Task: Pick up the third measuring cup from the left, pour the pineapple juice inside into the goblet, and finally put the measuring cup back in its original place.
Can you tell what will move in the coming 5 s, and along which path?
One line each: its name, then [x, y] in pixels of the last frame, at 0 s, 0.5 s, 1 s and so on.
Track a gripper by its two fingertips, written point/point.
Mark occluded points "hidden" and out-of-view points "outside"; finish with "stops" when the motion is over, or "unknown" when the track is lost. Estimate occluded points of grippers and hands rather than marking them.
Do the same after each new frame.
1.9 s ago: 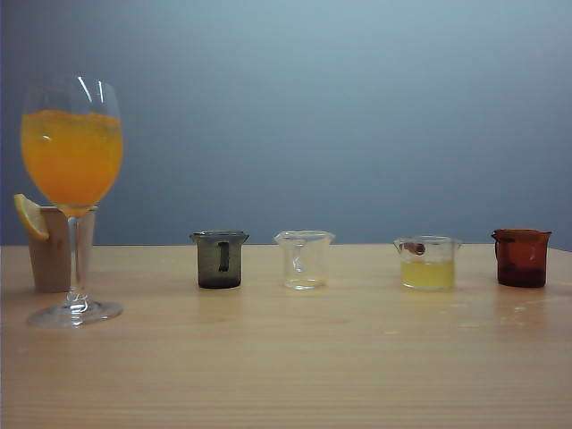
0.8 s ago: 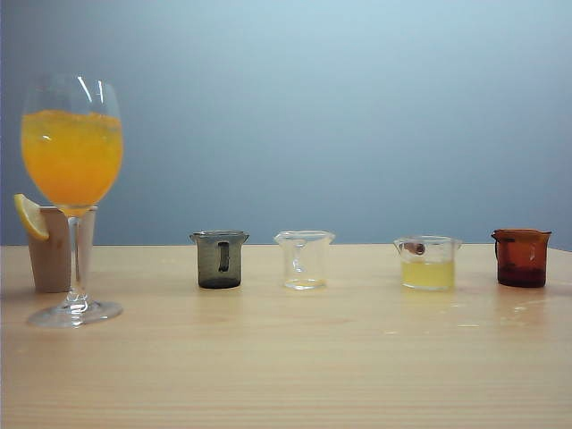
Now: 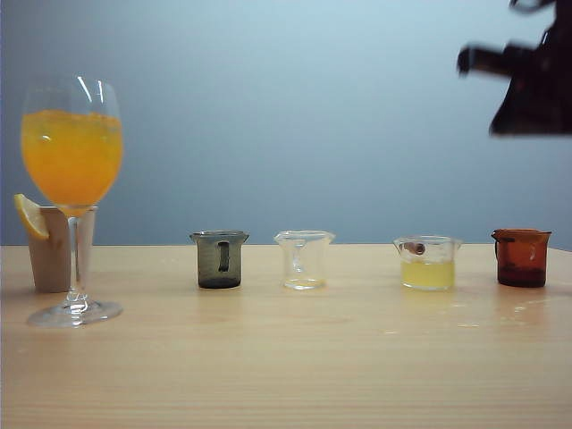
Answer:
clear measuring cup with wooden handle: [428, 263] [428, 263] [428, 263] [428, 263] [428, 263] [429, 262] [402, 189] [315, 95] [238, 62] [177, 48] [160, 52]
robot's left gripper: outside [190, 30]/[190, 30] [192, 35]/[192, 35] [192, 35]/[192, 35] [192, 35]/[192, 35] [192, 35]/[192, 35] [195, 14]/[195, 14] [94, 27]/[94, 27] outside stops
robot's right gripper: [492, 132]/[497, 133] [464, 241]/[468, 241] [397, 254]/[471, 259] [381, 276]/[451, 279] [394, 271]/[461, 276] [399, 271]/[443, 275] [362, 204]/[400, 210] [284, 110]/[318, 123] [165, 40]/[207, 60] [123, 43]/[168, 59] [113, 61]/[158, 72]

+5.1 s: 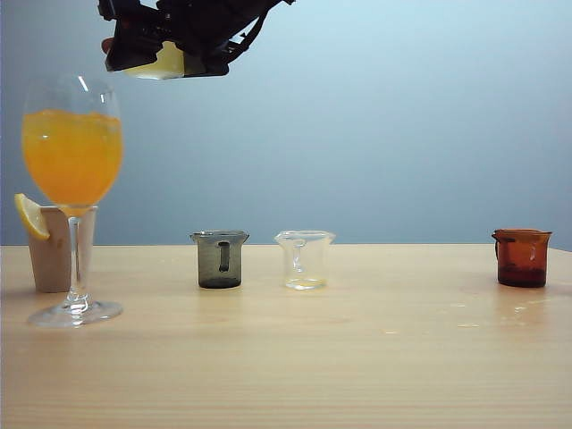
clear measuring cup with wooden handle: [156, 53] [138, 46] [127, 41] [118, 36] [112, 32] [108, 30] [107, 28] [99, 19] [93, 15] [91, 16] [87, 22]
robot's right gripper: [112, 62]/[156, 71] [88, 60]/[132, 59] [93, 66]/[131, 54] [91, 63]/[123, 40] [94, 65]/[120, 37] [97, 68]/[118, 35] [99, 70]/[116, 33] [92, 60]/[107, 19] [95, 55]/[105, 10] [98, 56]/[100, 7] [96, 56]/[88, 4]

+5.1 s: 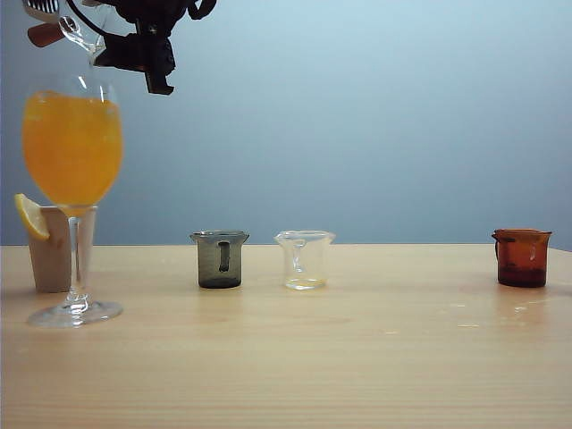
clear measuring cup with wooden handle: [87, 23] [75, 21] [77, 17] [171, 46] [283, 103] [402, 161] [416, 239] [408, 250] [407, 261] stops
robot's right gripper: [96, 56]/[88, 3] [88, 52]/outside [88, 54]/[84, 1] [141, 69]/[182, 62] [264, 98]/[304, 98] [372, 183]/[418, 184] [393, 248]/[438, 252] [377, 262]/[419, 262] [375, 268]/[417, 268] [375, 268]/[416, 269] [363, 268]/[426, 269]

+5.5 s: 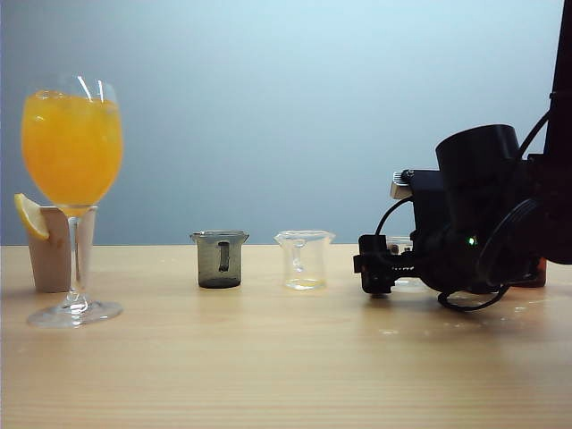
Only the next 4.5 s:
robot's right gripper: [371, 275]/[436, 275] [371, 268]/[425, 270] [360, 276]/[424, 278] [394, 255]/[463, 260] [449, 148]/[453, 150] [525, 75]/[529, 77] outside outside outside outside

